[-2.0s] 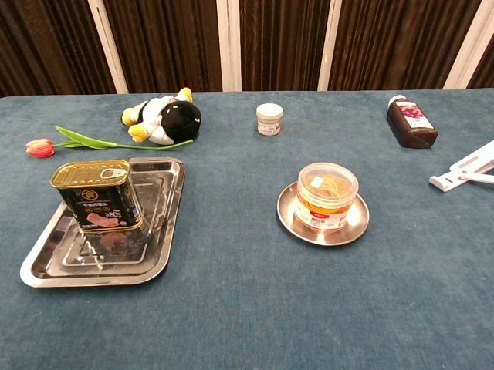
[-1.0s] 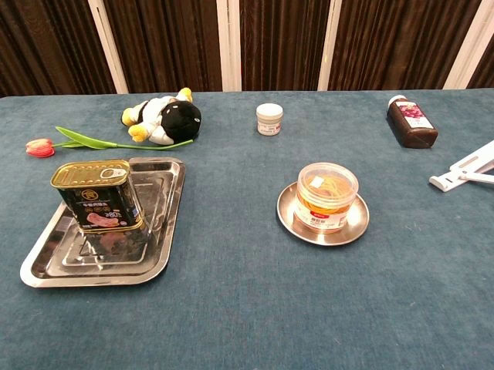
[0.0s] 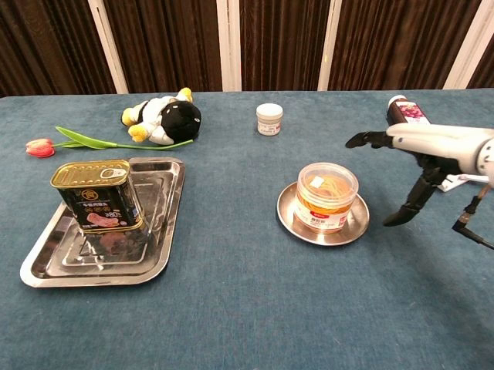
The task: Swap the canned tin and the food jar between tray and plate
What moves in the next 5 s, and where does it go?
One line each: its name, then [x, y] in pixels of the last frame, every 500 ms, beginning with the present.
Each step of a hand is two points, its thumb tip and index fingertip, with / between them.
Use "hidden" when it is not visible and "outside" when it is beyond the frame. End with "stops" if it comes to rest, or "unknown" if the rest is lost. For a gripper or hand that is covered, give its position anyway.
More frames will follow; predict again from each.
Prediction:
black luncheon meat tin with gold lid: [100, 196] [100, 196] [100, 196] [100, 196] [100, 196] [100, 196] [100, 196] [100, 196] [100, 196] [104, 192] [134, 182]
clear plastic jar with orange contents: [325, 197] [325, 197] [318, 190] [280, 175] [227, 178] [219, 183] stops
left robot hand: outside outside outside outside outside outside outside outside [77, 210]/[109, 144] [100, 203]/[124, 160] [132, 192]/[153, 149]
right robot hand: [384, 224]/[347, 145] [352, 220]/[321, 159] [333, 212]/[312, 154] [293, 196]/[276, 140] [240, 199]/[223, 142] [264, 167]/[240, 95] [398, 156]/[360, 66] outside outside outside outside

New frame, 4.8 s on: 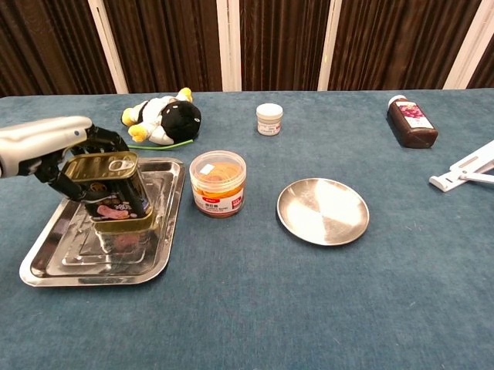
black luncheon meat tin with gold lid: [110, 187] [170, 175] [227, 203] [244, 217] [247, 220] stops
clear plastic jar with orange contents: [218, 184] [218, 184] [218, 184] [218, 184] [218, 184] [218, 184] [218, 184] [218, 184] [218, 185] [215, 174] [170, 150]
left robot hand: [109, 196]/[129, 155] [166, 186]/[189, 140] [226, 216]/[246, 169] [224, 243]/[256, 180] [230, 216]/[266, 132] [226, 161]/[251, 71] [190, 167]/[206, 94] [197, 194]/[213, 124] [207, 204]/[231, 143] [216, 192]/[236, 141] [172, 166]/[200, 121]

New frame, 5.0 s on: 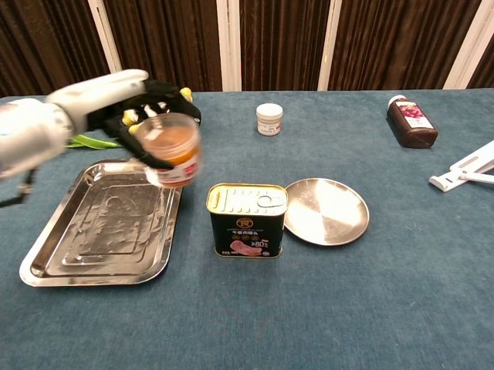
black luncheon meat tin with gold lid: [247, 220] [247, 220] [247, 220] [247, 220] [247, 220] [247, 220] [244, 218] [256, 196] [287, 168] [331, 171] [334, 189]
clear plastic jar with orange contents: [170, 150] [126, 198] stops
left robot hand: [172, 166]/[200, 121] [117, 204]/[147, 146] outside outside outside outside outside outside outside outside outside
right robot hand: outside outside outside [444, 243]/[406, 148] [340, 261]/[299, 167] [280, 245]/[262, 180] [254, 232]/[250, 184] [260, 209]/[263, 163] [289, 180]/[295, 136] [333, 181]/[338, 138] [345, 196]/[343, 146]

